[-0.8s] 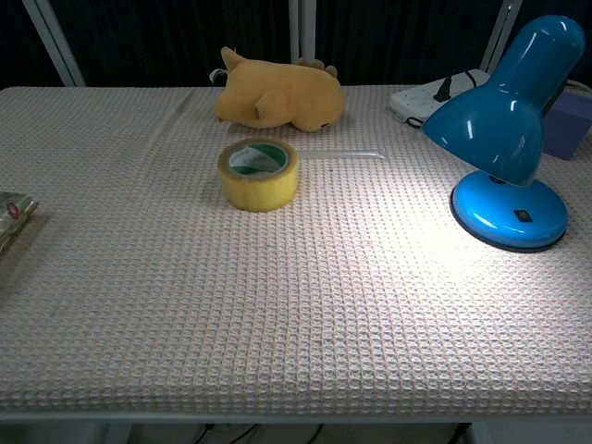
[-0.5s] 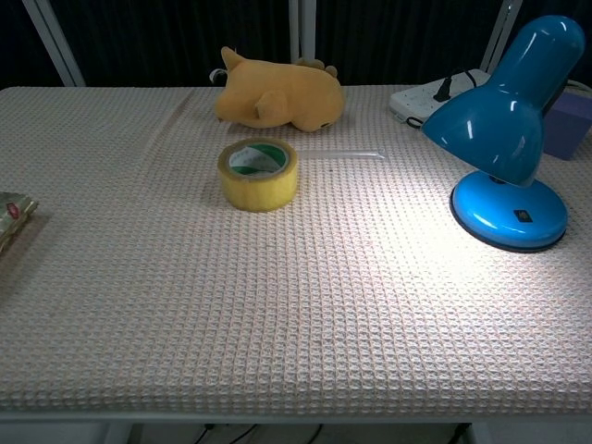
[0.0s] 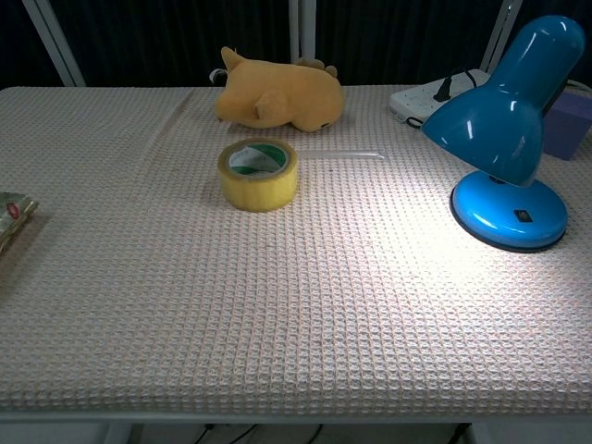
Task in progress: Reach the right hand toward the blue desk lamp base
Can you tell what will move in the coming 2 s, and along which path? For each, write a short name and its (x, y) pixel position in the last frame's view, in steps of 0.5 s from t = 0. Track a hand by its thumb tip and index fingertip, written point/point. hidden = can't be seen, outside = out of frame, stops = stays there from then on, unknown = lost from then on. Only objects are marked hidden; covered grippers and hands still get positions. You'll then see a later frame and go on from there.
right robot hand: outside outside (590, 233)/(558, 182) (585, 254)/(527, 203) (582, 259)/(524, 209)

